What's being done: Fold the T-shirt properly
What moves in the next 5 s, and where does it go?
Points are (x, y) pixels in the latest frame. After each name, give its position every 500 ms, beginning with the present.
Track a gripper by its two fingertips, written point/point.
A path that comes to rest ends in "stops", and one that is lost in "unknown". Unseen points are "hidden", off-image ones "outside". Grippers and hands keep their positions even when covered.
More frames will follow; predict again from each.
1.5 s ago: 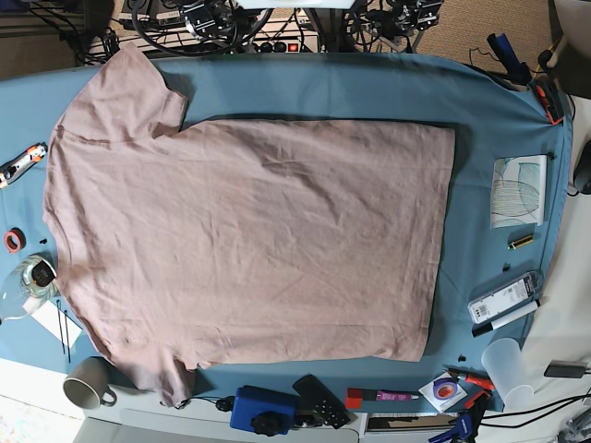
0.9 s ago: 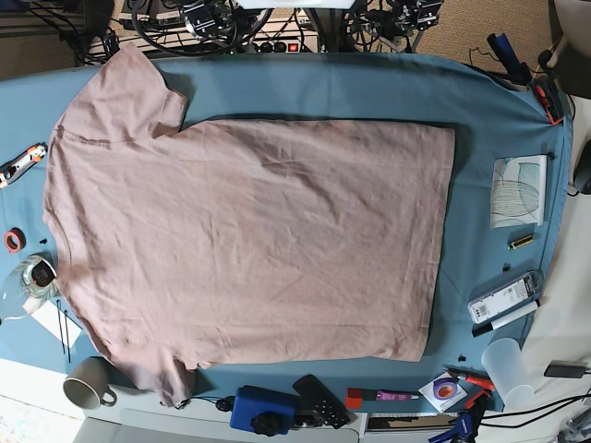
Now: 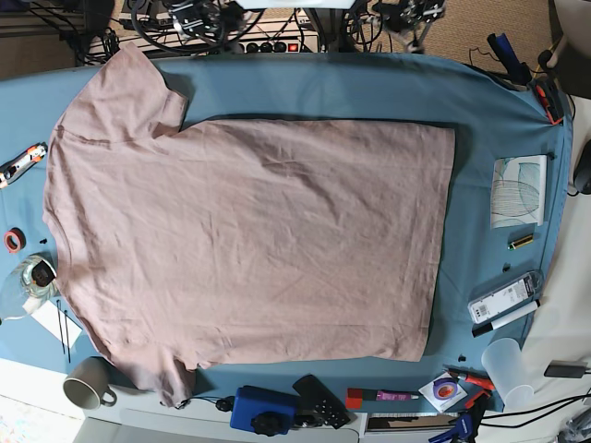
robot's left gripper: (391, 29)/(390, 29) (426, 1)/(425, 1) (456, 6)/(455, 6) (467, 38)/(466, 38) (469, 62)/(468, 62) (469, 63)/(468, 63) (469, 63)/(468, 63) (469, 63)/(468, 63) (468, 86)/(467, 86) (471, 153)/(451, 151) (457, 155)/(440, 157)
robot's right gripper: (241, 13)/(241, 13) outside outside (123, 18)/(123, 18) (108, 44)/(96, 49) (111, 72)/(88, 75) (111, 73)/(93, 71) (129, 85)/(113, 82) (145, 81)/(131, 78) stops

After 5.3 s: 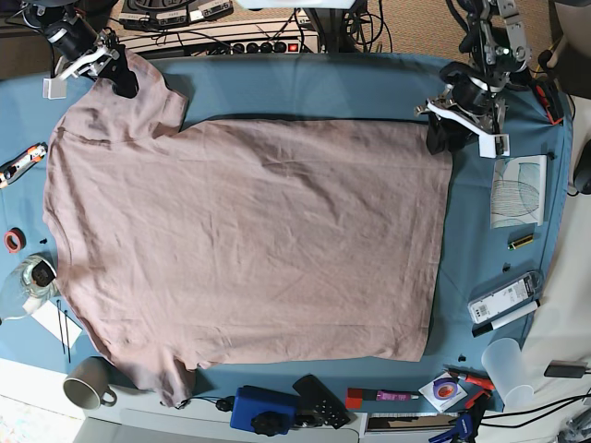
pink T-shirt: (235, 232) (235, 232) (233, 231) (240, 217) (248, 202) (251, 194) (252, 194) (250, 205) (249, 217) (246, 219) (244, 223)
robot's left gripper: (450, 153)/(434, 155) (434, 147)/(420, 149) (424, 149)/(423, 149) (440, 132)/(439, 132) (475, 96)/(474, 97) (487, 89)/(486, 89) (483, 110)/(482, 110) (480, 140)/(479, 140) (462, 181)/(461, 181) (457, 219)/(456, 218) (443, 254)/(442, 254)
robot's right gripper: (145, 81)/(131, 78) (144, 79)/(133, 77) (138, 74)/(137, 74) (118, 65)/(117, 65) (99, 33)/(99, 33) (96, 42)/(95, 42) (100, 69)/(99, 69) (94, 106)/(93, 106) (89, 124)/(88, 124) (106, 140)/(105, 140) (110, 156)/(109, 156)

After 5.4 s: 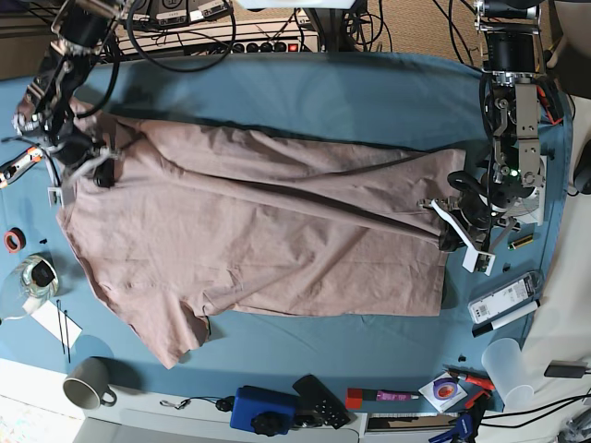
robot's left gripper: (444, 252)/(443, 252) (442, 247)/(441, 247) (442, 246)/(441, 246) (443, 249)/(442, 249) (452, 262)/(434, 259) (450, 244)/(432, 240) (482, 193)/(462, 189) (508, 165)/(487, 160) (501, 164)/(480, 161) (505, 176)/(483, 173) (458, 193)/(436, 191)
robot's right gripper: (114, 172)/(113, 172) (115, 197)/(114, 197) (111, 210)/(110, 210) (112, 221)/(111, 221) (117, 222)/(106, 222) (76, 234)/(67, 232) (46, 194)/(38, 190) (64, 143)/(50, 138) (82, 149)/(74, 140) (92, 149)/(86, 142) (111, 157)/(103, 151)

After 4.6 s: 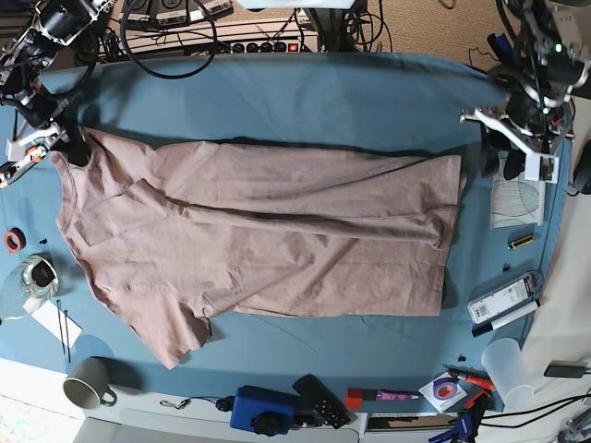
pink T-shirt: (246, 233) (246, 234) (246, 234) (246, 233) (252, 211) (257, 183) (259, 176) stops
robot's left gripper: (504, 180)/(483, 177) (464, 197)/(443, 196) (434, 184)/(421, 185) (428, 181)/(427, 181) (438, 147)/(436, 146) (456, 122)/(454, 122) (455, 116)/(454, 116) (466, 131)/(444, 124) (512, 156)/(488, 153) (482, 188)/(457, 179) (420, 185)/(397, 172)
robot's right gripper: (98, 152)/(90, 145) (111, 157)/(103, 151) (111, 157)/(104, 151) (106, 155)/(106, 155) (100, 148)/(99, 148) (101, 103)/(100, 103) (102, 95)/(101, 95) (80, 119)/(75, 118) (28, 171)/(24, 169) (41, 210)/(34, 208) (76, 297)/(66, 297)

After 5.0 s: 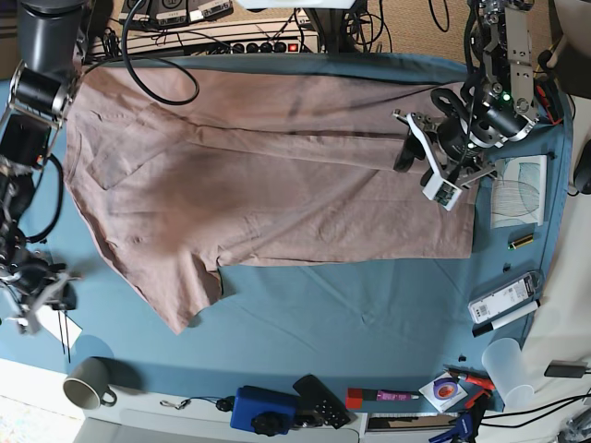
robot's left gripper: (420, 185)/(397, 172) (422, 187)/(398, 174) (422, 187)/(398, 174) (422, 187)/(398, 174) (422, 188)/(398, 175) (421, 188)/(398, 175) (421, 188)/(398, 175) (421, 188)/(398, 175) (435, 229)/(409, 217) (448, 257)/(424, 248) (472, 255)/(451, 248)
robot's right gripper: (76, 297)/(66, 297) (116, 271)/(106, 272) (117, 243)/(116, 243) (116, 210)/(115, 210) (99, 191)/(98, 191) (81, 239)/(73, 236) (123, 254)/(113, 252) (135, 245)/(125, 242) (144, 241)/(135, 238) stops

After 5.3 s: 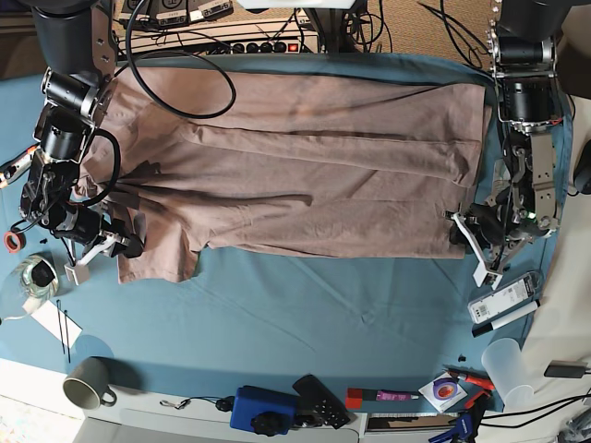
pink T-shirt: (261, 166) (261, 166) (261, 170) (261, 162) (263, 151) (265, 140) (267, 135) (270, 129) stops
robot's left gripper: (469, 246)/(449, 240) (445, 245)/(444, 244) (441, 256)/(440, 256) (447, 229)/(445, 229) (474, 205)/(472, 205) (474, 192)/(472, 192) (470, 170)/(469, 170) (470, 164)/(468, 164) (471, 144)/(470, 143) (482, 152)/(453, 141) (496, 149)/(465, 142)
robot's right gripper: (145, 240)/(136, 237) (141, 237)/(140, 237) (131, 262)/(130, 262) (123, 249)/(122, 249) (125, 228)/(124, 228) (94, 192)/(93, 192) (77, 173)/(76, 173) (87, 128)/(86, 128) (100, 108)/(99, 108) (105, 123)/(98, 123) (102, 129)/(95, 130)

